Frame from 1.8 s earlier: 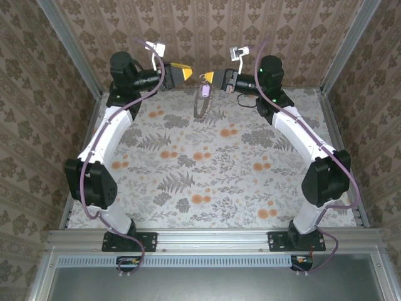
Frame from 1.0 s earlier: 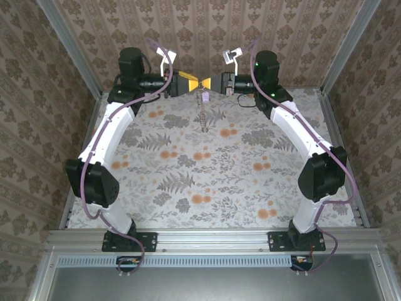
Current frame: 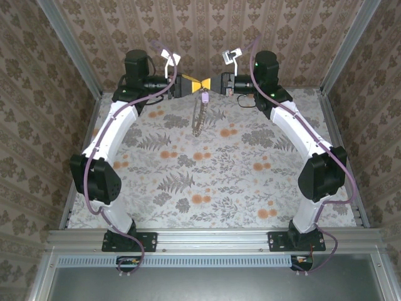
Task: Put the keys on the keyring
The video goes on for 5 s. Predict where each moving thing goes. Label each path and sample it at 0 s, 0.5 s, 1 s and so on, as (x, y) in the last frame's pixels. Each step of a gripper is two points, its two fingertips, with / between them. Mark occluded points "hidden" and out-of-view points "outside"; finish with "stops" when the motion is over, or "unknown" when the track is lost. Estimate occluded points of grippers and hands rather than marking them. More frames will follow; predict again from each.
metal ring plate with keyrings: (200, 111) (201, 110) (206, 106) (207, 104) (205, 105) (207, 105) (198, 104) (199, 99) stops
key with purple tag: (205, 97) (206, 96) (208, 93) (208, 91) (208, 91) (207, 92) (202, 95) (200, 95) (200, 90) (200, 88) (200, 85)
robot's left gripper: (200, 84)/(201, 86) (202, 85)/(202, 85) (203, 82)/(203, 82) (204, 80)/(204, 80) (204, 80)/(204, 80) (204, 80)/(204, 80) (203, 81)/(203, 81) (202, 81)/(202, 81) (201, 78)/(201, 78) (199, 72)/(199, 72) (198, 72)/(198, 72)
robot's right gripper: (203, 83)/(203, 83) (203, 83)/(203, 83) (210, 83)/(212, 83) (213, 89)/(215, 88) (207, 92)/(208, 91) (207, 95)/(207, 95) (202, 98)/(202, 98) (199, 99)/(199, 99) (197, 101)/(198, 101) (213, 98)/(215, 97) (211, 74)/(213, 75)

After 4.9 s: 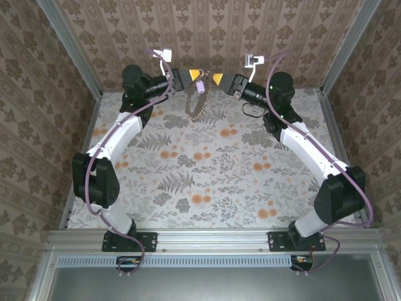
metal ring plate with keyrings: (199, 97) (199, 97) (198, 97) (197, 97) (196, 99) (201, 103) (208, 108) (206, 112) (202, 114) stops
key with purple tag: (200, 86) (201, 85) (201, 85) (201, 84) (201, 87) (203, 92) (207, 97) (207, 101) stops
robot's left gripper: (198, 72)/(198, 72) (198, 72)/(198, 72) (198, 72)/(198, 72) (198, 72)/(198, 72) (198, 71)/(198, 71) (186, 68)/(188, 70) (194, 78)/(195, 80) (199, 86)/(200, 87) stops
robot's right gripper: (214, 76)/(217, 77) (205, 74)/(207, 75) (202, 73)/(204, 74) (201, 73)/(202, 74) (201, 72)/(201, 72) (209, 75)/(209, 75) (208, 87)/(208, 87) (206, 90)/(206, 90) stops

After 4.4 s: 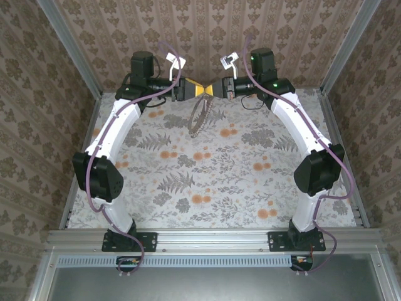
metal ring plate with keyrings: (200, 114) (202, 114) (203, 114) (203, 115) (205, 114) (208, 111) (207, 107) (208, 107) (210, 107) (207, 105) (202, 102)
key with purple tag: (206, 102) (206, 102) (206, 103) (206, 103) (208, 102) (212, 100) (211, 95) (212, 95) (214, 93) (207, 97) (204, 98)
robot's left gripper: (202, 88)/(204, 91) (200, 87)/(202, 89) (203, 89)/(204, 91) (204, 93)/(204, 94) (205, 94)/(205, 94) (207, 88)/(207, 88) (209, 84)/(209, 84) stops
robot's right gripper: (206, 91)/(206, 91) (206, 92)/(206, 92) (206, 92)/(206, 92) (206, 93)/(206, 92) (206, 93)/(207, 93) (222, 99)/(225, 98) (215, 107)/(221, 104) (210, 100)/(216, 97) (210, 100)/(211, 100) (203, 105)/(203, 105) (199, 106)/(199, 106)

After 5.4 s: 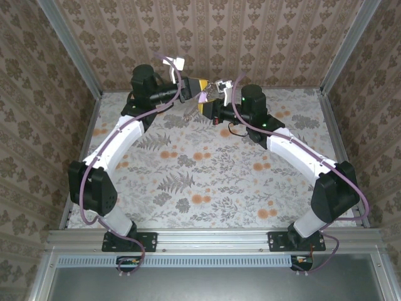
metal ring plate with keyrings: (202, 102) (205, 105) (205, 105) (206, 104) (206, 104) (207, 103) (206, 104) (205, 102) (211, 107) (214, 106) (206, 108)
key with purple tag: (203, 97) (207, 97) (206, 92) (206, 92) (206, 91) (206, 90) (206, 91) (207, 90) (209, 95) stops
robot's left gripper: (207, 83)/(207, 83) (205, 83)/(205, 83) (203, 80)/(203, 80) (202, 76)/(202, 76) (203, 77)/(203, 77) (203, 77)/(203, 77) (203, 77)/(203, 77) (191, 73)/(194, 74) (196, 78)/(197, 79) (203, 87)/(204, 88) (203, 86)/(205, 87)
robot's right gripper: (198, 106)/(199, 106) (205, 106)/(210, 104) (214, 84)/(218, 84) (210, 78)/(212, 79) (207, 74)/(209, 75) (207, 73)/(208, 74) (206, 75)/(206, 75) (211, 73)/(211, 73) (208, 80)/(208, 80) stops

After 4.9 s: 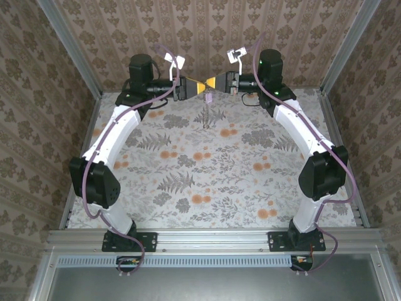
robot's right gripper: (207, 82)/(207, 82) (206, 84)/(206, 83) (206, 83)/(206, 83) (208, 81)/(209, 80) (218, 92)/(221, 91) (209, 99)/(213, 97) (208, 98)/(210, 96) (208, 98)/(208, 98) (210, 100)/(211, 100) (212, 98)/(212, 98) (211, 97)/(211, 96)

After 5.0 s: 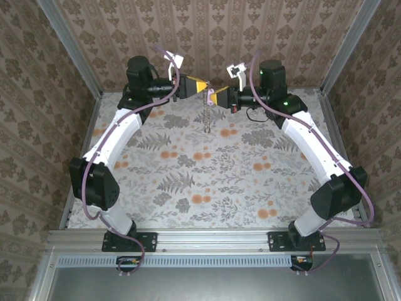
metal ring plate with keyrings: (206, 109) (207, 111) (206, 111) (207, 113) (207, 113) (207, 113) (203, 115) (197, 117) (192, 120) (193, 117) (179, 134)
key with purple tag: (211, 96) (211, 95) (212, 92) (212, 91) (212, 90) (212, 89) (208, 94) (203, 100) (198, 106) (195, 106) (199, 127)
robot's left gripper: (206, 85)/(206, 85) (206, 86)/(206, 86) (205, 88)/(205, 88) (206, 90)/(206, 90) (205, 91)/(205, 91) (205, 89)/(205, 91) (195, 86)/(196, 89) (182, 85)/(185, 88) (176, 86)/(180, 88) (173, 85)/(176, 87) (173, 88)/(177, 89)
robot's right gripper: (211, 97)/(211, 96) (212, 96)/(213, 95) (213, 93)/(213, 92) (213, 91)/(214, 91) (214, 90)/(214, 90) (214, 89)/(214, 89) (215, 91)/(215, 91) (211, 96)/(211, 96) (199, 105)/(199, 105) (195, 105)/(195, 105) (199, 127)/(199, 127)

